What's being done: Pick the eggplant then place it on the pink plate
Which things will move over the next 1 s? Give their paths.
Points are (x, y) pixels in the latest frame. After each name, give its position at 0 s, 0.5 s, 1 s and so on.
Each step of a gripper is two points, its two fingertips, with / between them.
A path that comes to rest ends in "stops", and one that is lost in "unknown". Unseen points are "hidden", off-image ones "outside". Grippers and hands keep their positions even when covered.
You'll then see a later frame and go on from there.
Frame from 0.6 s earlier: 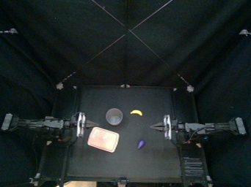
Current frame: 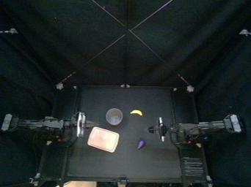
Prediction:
right gripper: (145, 130)/(145, 131) (142, 135)/(144, 144) (138, 141)/(140, 148)

